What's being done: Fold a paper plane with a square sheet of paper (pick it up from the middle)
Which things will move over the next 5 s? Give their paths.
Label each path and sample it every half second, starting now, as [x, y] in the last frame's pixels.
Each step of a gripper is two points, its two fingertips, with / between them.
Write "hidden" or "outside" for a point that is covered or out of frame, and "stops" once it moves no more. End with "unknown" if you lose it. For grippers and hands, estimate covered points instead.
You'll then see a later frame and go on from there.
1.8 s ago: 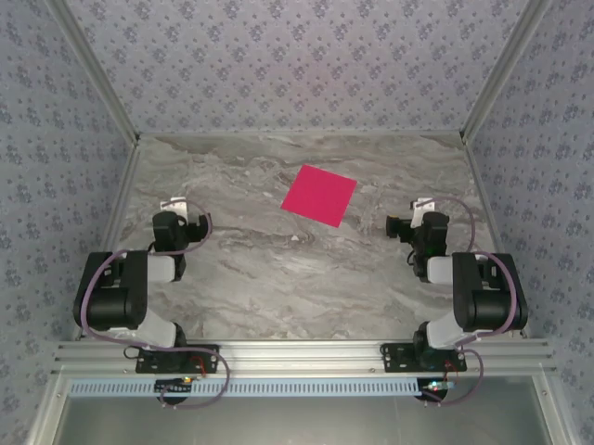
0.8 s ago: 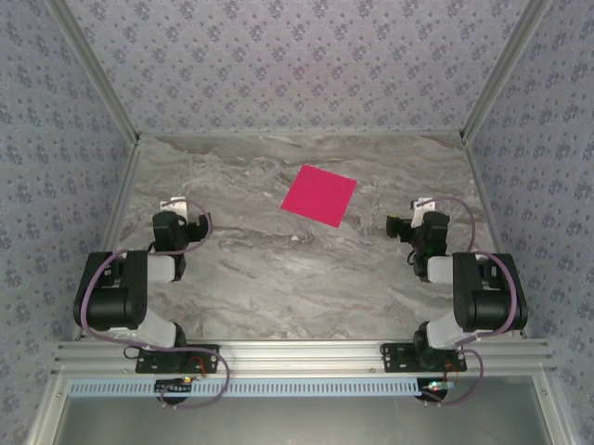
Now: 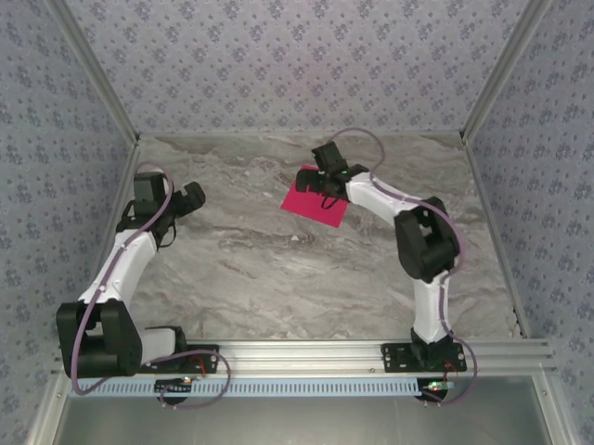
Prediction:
red paper sheet: [319, 195] [319, 195] [329, 240] [332, 259] [332, 259] [332, 259] [313, 246] [305, 244] [310, 244] [313, 244] [317, 242]
robot's left gripper: [167, 206]/[196, 192] [172, 212]/[201, 197] [177, 215]/[204, 201] [179, 216]/[206, 202] [183, 217]/[209, 202] [194, 224]/[219, 209] [214, 237]/[234, 220] [247, 242]/[263, 227] [277, 244]/[289, 233] [299, 243]/[303, 238] [309, 233]/[309, 233]
robot's right gripper: [303, 183]/[330, 187] [292, 192]/[315, 198] [298, 249]/[323, 246] [314, 244]/[346, 243] [316, 258]/[346, 252] [319, 260]/[345, 254] [316, 249]/[319, 250] [302, 238]/[309, 242] [313, 242]/[326, 247] [317, 239]/[330, 245] [328, 232]/[342, 240]

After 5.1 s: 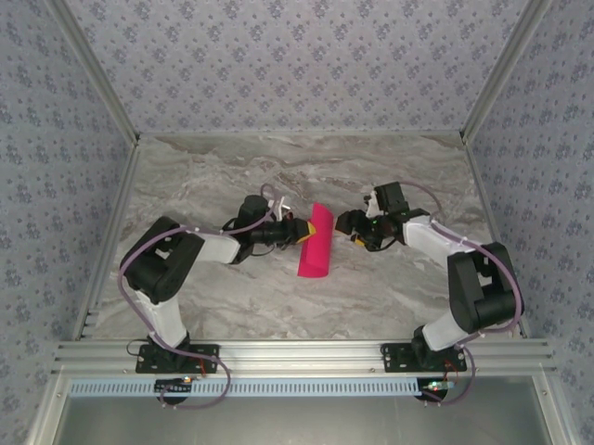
robot's left gripper: [314, 231]/[314, 231] [306, 244]/[306, 244] [304, 245]/[305, 245] [290, 235]/[298, 231] [282, 233]/[292, 229] [283, 232]/[293, 228] [287, 237]/[296, 233] [299, 241]/[305, 238] [311, 246]/[314, 245] stops
robot's right gripper: [335, 229]/[350, 239] [329, 237]/[344, 245] [324, 247]/[335, 252] [327, 249]/[336, 254] [328, 250]/[337, 254] stops

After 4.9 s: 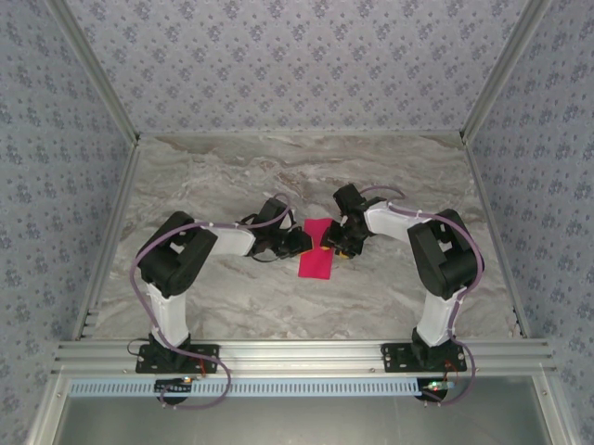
robot's right gripper: [326, 253]/[339, 259] [326, 253]/[339, 259] [326, 253]/[339, 259] [327, 248]/[340, 253] [329, 237]/[329, 237] [318, 245]/[319, 245] [331, 245]/[331, 245] [325, 240]/[325, 240] [332, 237]/[333, 237] [320, 230]/[320, 230] [333, 225]/[333, 226]

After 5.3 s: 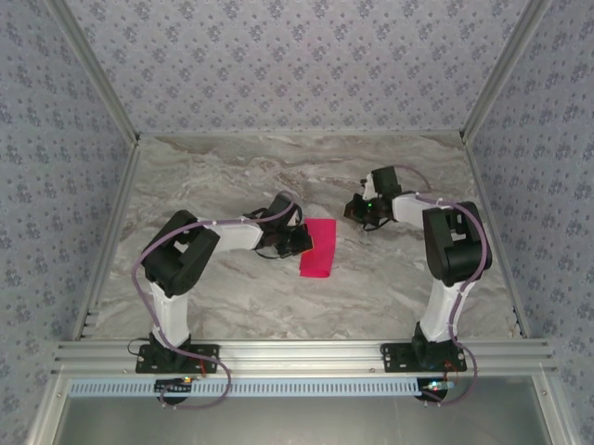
robot's right gripper: [343, 215]/[343, 215] [323, 229]/[324, 229] [342, 218]/[342, 218] [324, 251]/[325, 251] [330, 264]/[330, 265] [324, 253]/[324, 253] [320, 263]/[320, 263] [332, 285]/[332, 285] [322, 265]/[322, 265] [335, 282]/[335, 282] [332, 232]/[332, 232]

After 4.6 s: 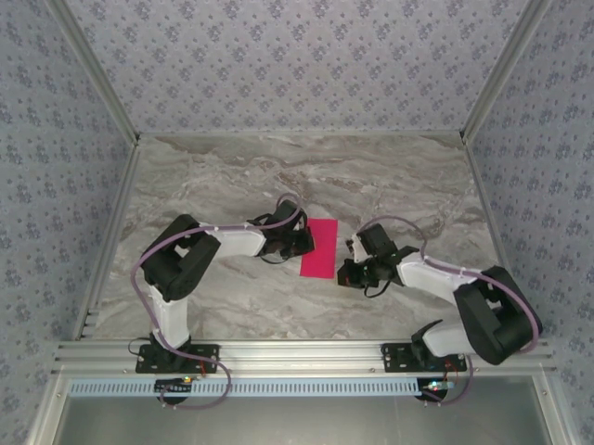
robot's left gripper: [309, 250]/[309, 250] [305, 245]/[305, 245] [295, 245]/[295, 245] [319, 262]/[319, 262] [319, 268]/[319, 268] [320, 267]/[320, 267] [319, 268]/[319, 268] [315, 270]/[315, 270] [314, 270]/[314, 270] [314, 273]/[314, 273] [312, 282]/[312, 282]
robot's right gripper: [338, 282]/[338, 282] [329, 230]/[329, 230] [329, 231]/[329, 231] [334, 244]/[334, 244] [326, 256]/[326, 256] [325, 257]/[325, 257] [326, 256]/[327, 256] [348, 232]/[348, 232] [326, 244]/[326, 244] [325, 250]/[326, 250] [325, 250]/[326, 250]

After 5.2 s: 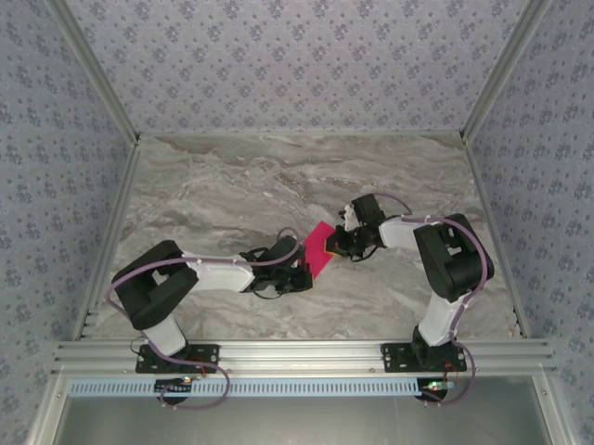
robot's left gripper: [310, 284]/[310, 284] [249, 242]/[269, 232] [218, 254]/[244, 238] [228, 258]/[253, 243] [265, 281]/[289, 269] [283, 286]/[301, 275] [287, 288]/[303, 278] [294, 285]/[305, 278] [300, 282]/[310, 276] [315, 271]/[323, 265] [316, 272]/[326, 265]
robot's right gripper: [326, 250]/[326, 250] [305, 243]/[310, 244] [291, 260]/[297, 259] [307, 257]/[318, 254] [321, 259]/[325, 260] [324, 261]/[327, 262] [323, 260]/[327, 262] [323, 260]/[327, 262] [324, 261]/[327, 262] [325, 261]/[327, 262] [335, 251]/[343, 256]

